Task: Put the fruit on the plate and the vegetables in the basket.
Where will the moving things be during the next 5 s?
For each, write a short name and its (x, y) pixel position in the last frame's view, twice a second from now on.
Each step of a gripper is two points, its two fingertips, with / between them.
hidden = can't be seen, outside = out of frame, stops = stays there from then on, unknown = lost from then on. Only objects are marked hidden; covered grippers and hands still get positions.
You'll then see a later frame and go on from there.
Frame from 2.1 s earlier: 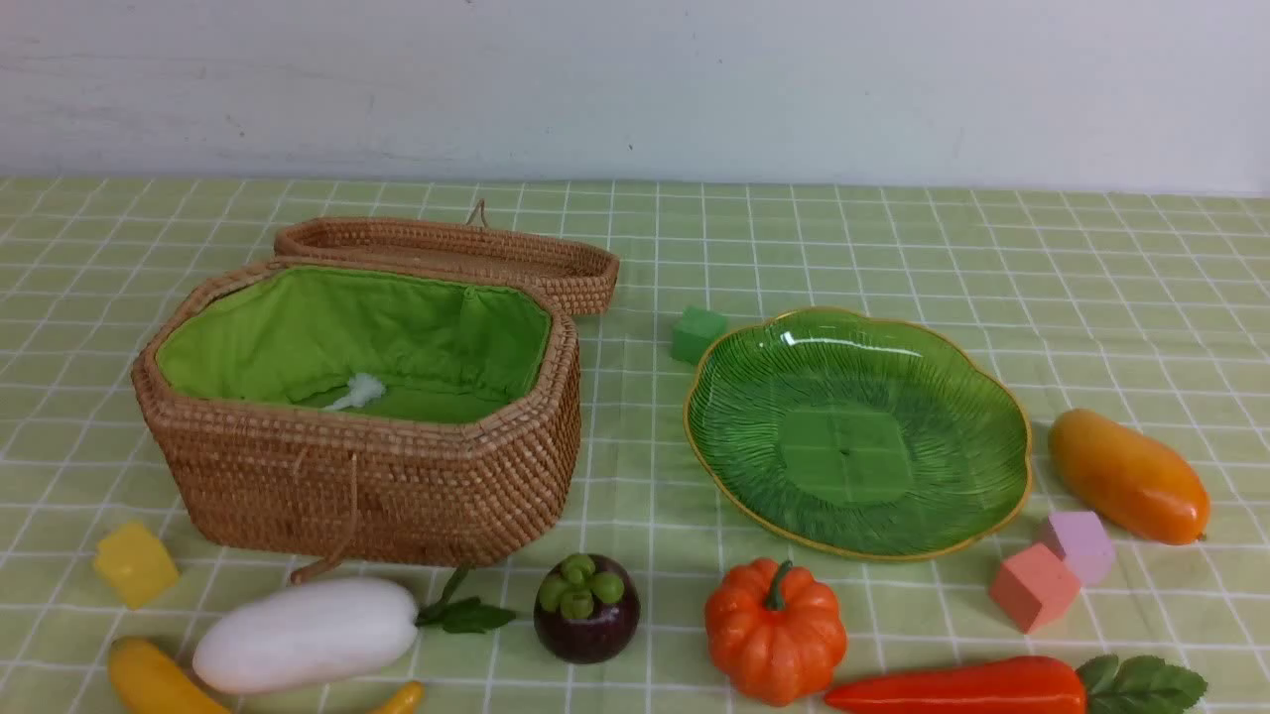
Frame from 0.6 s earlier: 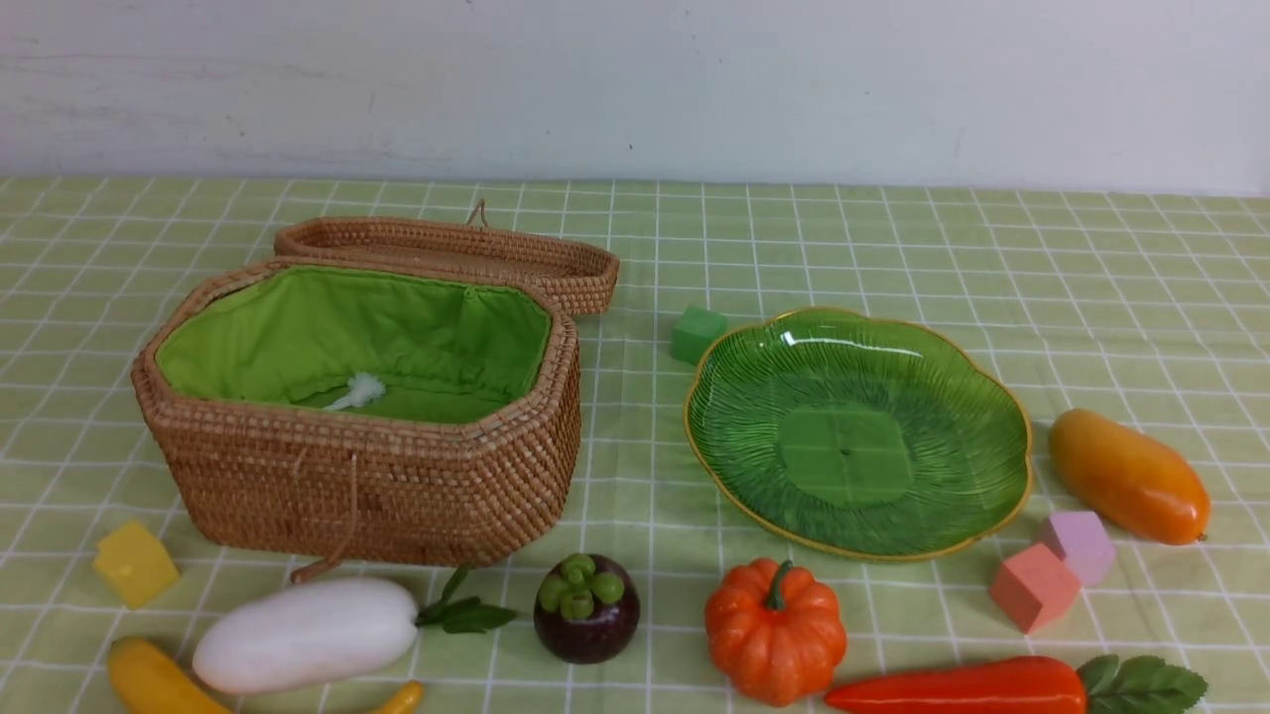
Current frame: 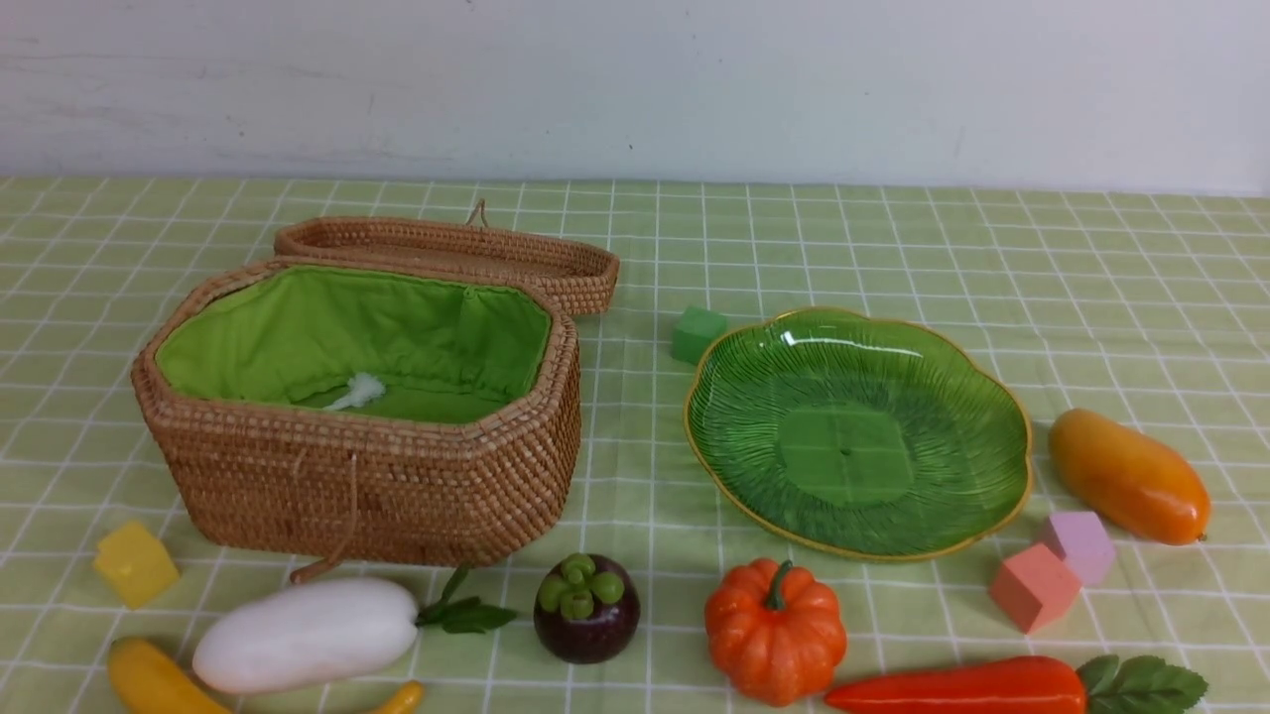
orange mango: (1129, 476) (1129, 476) (1129, 476) (1129, 476) (1129, 476) (1129, 476) (1132, 476) (1155, 459) (1066, 410) (932, 389) (923, 420)
robot's right gripper: outside outside outside outside outside (1140, 375)/(1235, 376) (1083, 491)/(1150, 452) (1082, 494)/(1151, 463) (1073, 354)/(1159, 340) (836, 409)/(905, 402) (892, 402)/(978, 387)

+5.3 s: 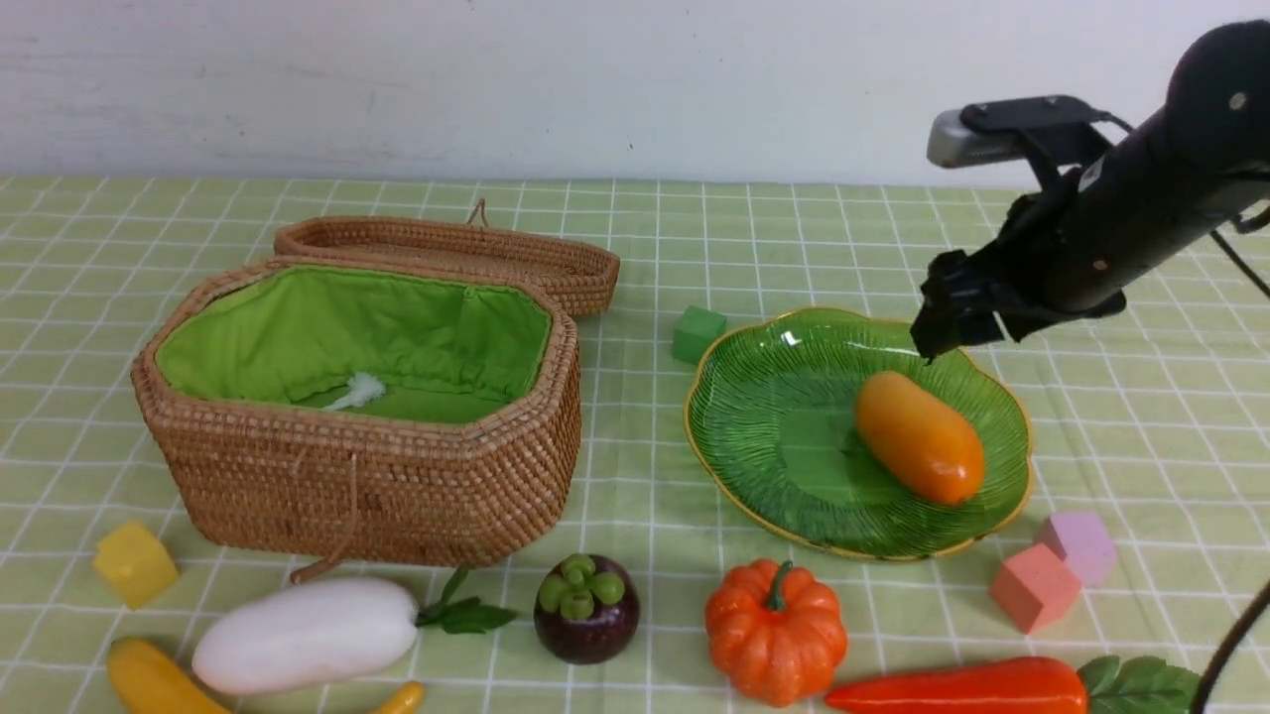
orange pumpkin: (776, 631) (776, 631) (779, 627) (769, 623) (760, 623) (745, 570) (720, 482) (695, 395) (431, 292) (357, 395) (317, 401)
robot's right gripper: (915, 353)/(994, 335) (751, 587)/(801, 532) (733, 608)/(771, 575) (737, 607)/(774, 577) (747, 594)/(795, 554) (737, 601)/(761, 581) (741, 592)/(745, 588) (700, 376)/(704, 372) (445, 266)/(450, 263) (430, 310)/(481, 284) (540, 467)/(610, 413)

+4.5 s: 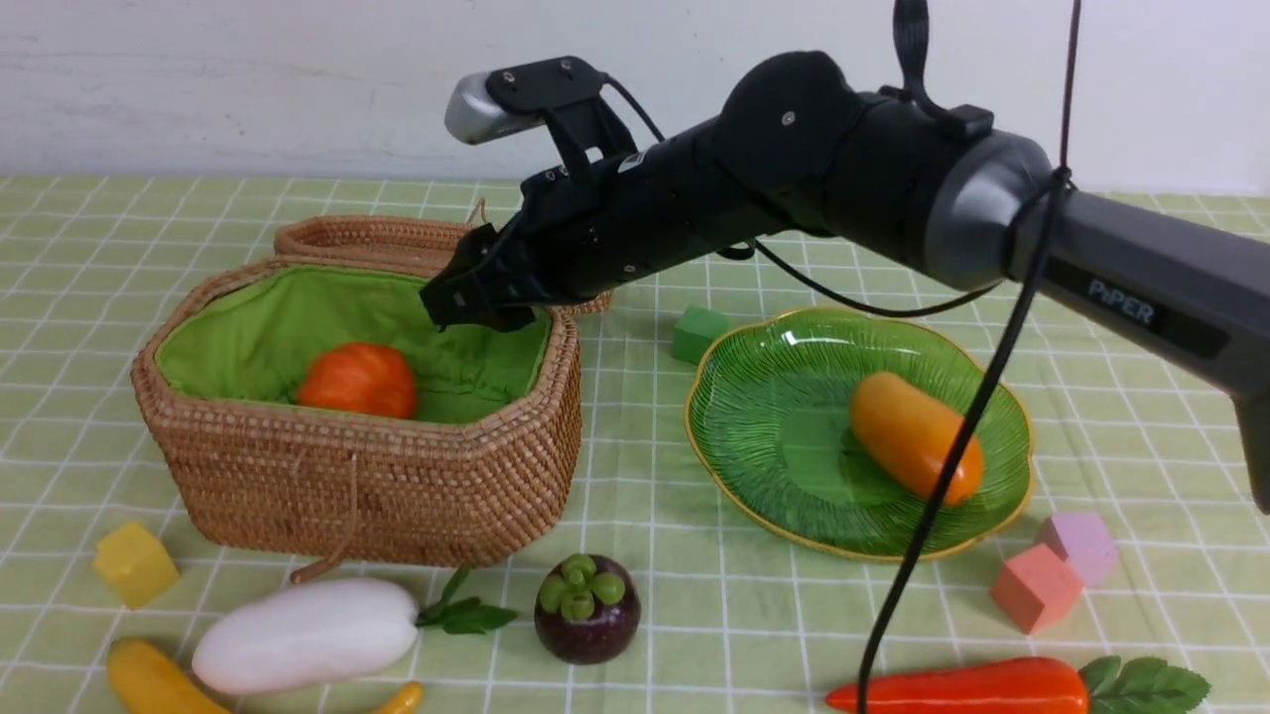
orange pumpkin: (357, 395) (317, 401) stops
purple mangosteen: (587, 609) (587, 609) (587, 609) (591, 621) (768, 431) (818, 424) (829, 448) stops
robot's right gripper: (430, 310)/(481, 284) (540, 467)/(610, 413) (540, 623)/(606, 562) (561, 673)/(614, 613) (709, 481)/(772, 438) (789, 449)/(859, 428) (809, 416)/(887, 394) (853, 578)/(915, 543) outside outside outside

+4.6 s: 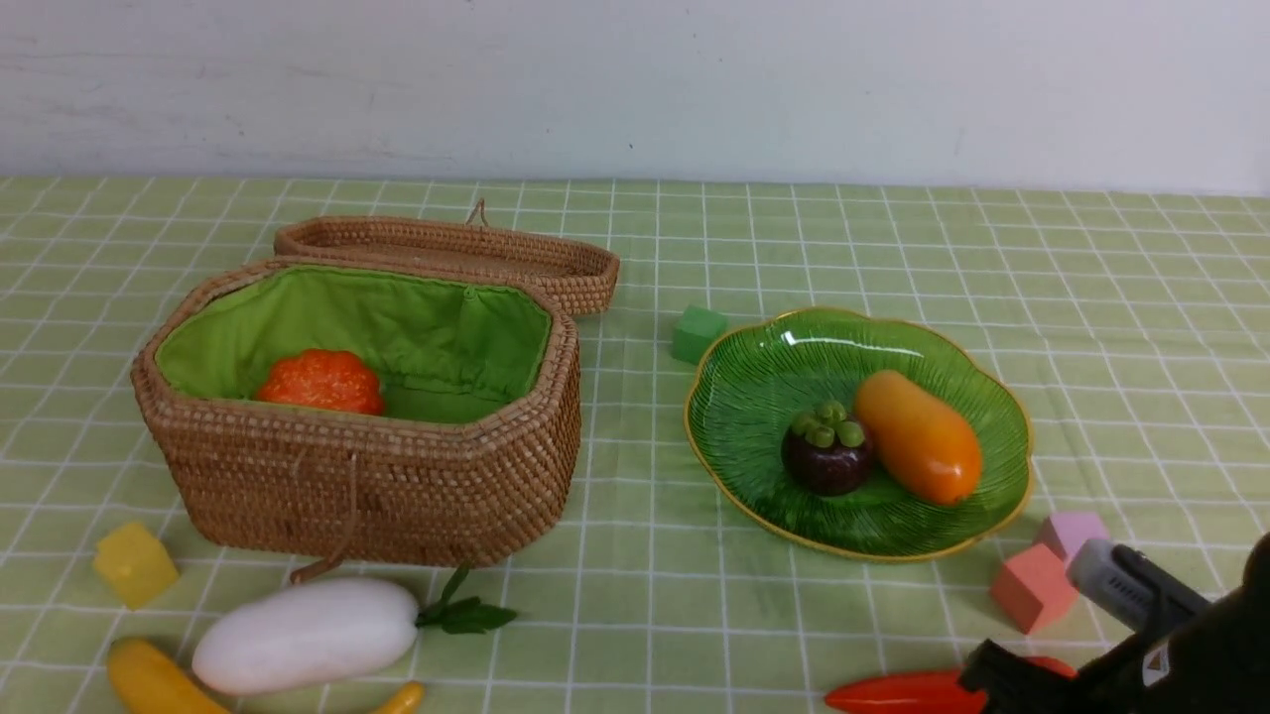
green gourd: hidden hidden (589, 270) (502, 288) (451, 337) (422, 397) (417, 409) stops
carrot with green leaves: (1014, 688) (1014, 688) (1014, 688) (1014, 688) (1014, 688) (1014, 688) (1020, 696) (954, 646) (615, 369) (419, 215) (442, 331)
robot's right gripper: outside outside (601, 315)/(670, 306) (421, 281)/(480, 261) (481, 290)/(564, 238) (874, 461)/(912, 379) (977, 712)/(949, 623) outside (498, 228)/(521, 187) (386, 244)/(413, 208) (413, 294)/(461, 241)

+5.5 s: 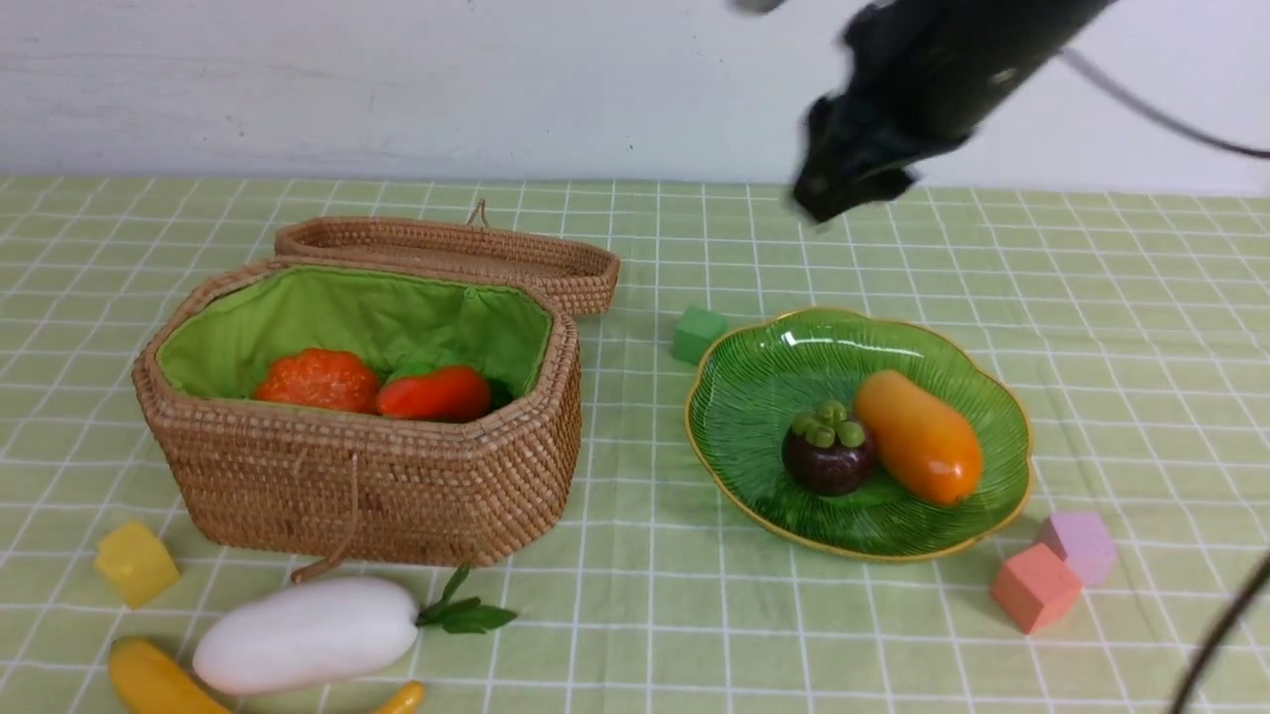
robot's right gripper: (831, 201)/(866, 172) (1250, 351)/(1250, 351) (1230, 528)/(1231, 528) outside outside outside outside stops

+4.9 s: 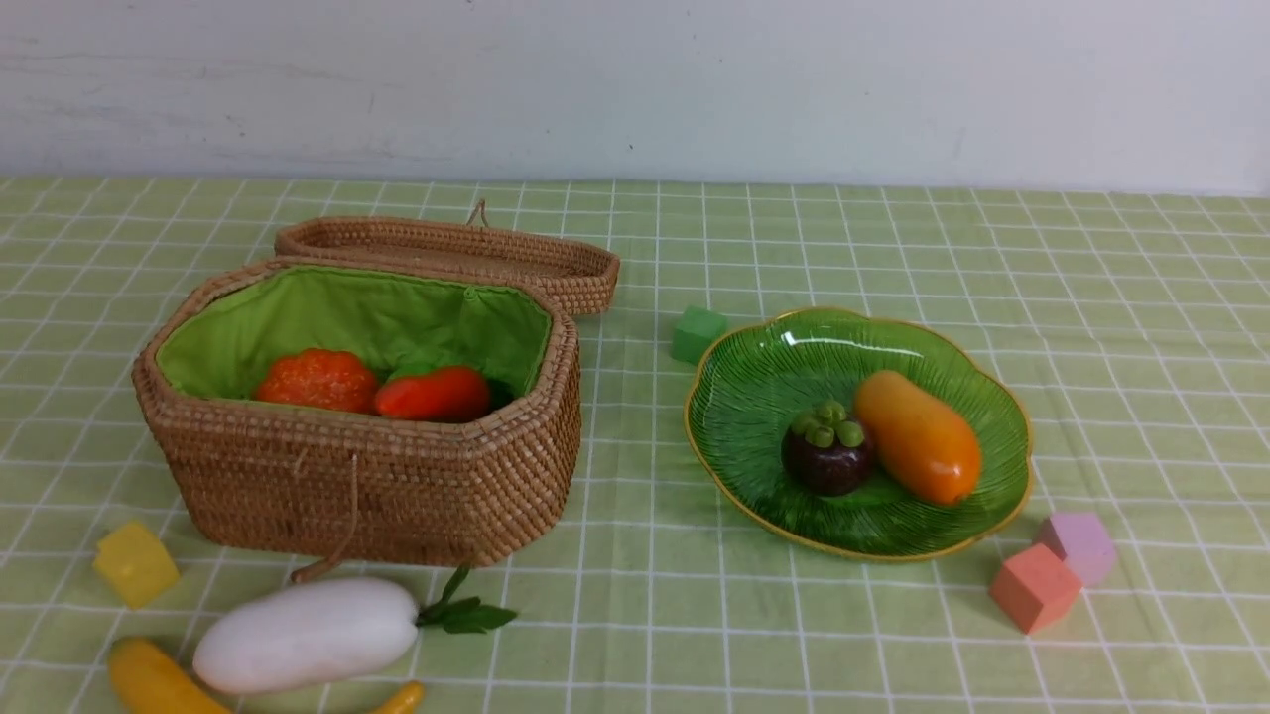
yellow banana: (254, 702) (254, 702) (254, 702) (254, 702) (254, 702) (254, 702) (254, 702) (242, 708) (229, 547) (405, 439) (702, 443)
white radish with leaves: (329, 633) (329, 633) (329, 633) (329, 633) (329, 633) (329, 633) (347, 637) (363, 638) stops
robot's left gripper: outside (43, 484)/(90, 457) outside outside outside (25, 656)/(112, 574) (108, 694)/(183, 624) (119, 707)/(180, 655) (51, 596)/(109, 552) (379, 144)/(439, 127) (748, 281)/(791, 291)

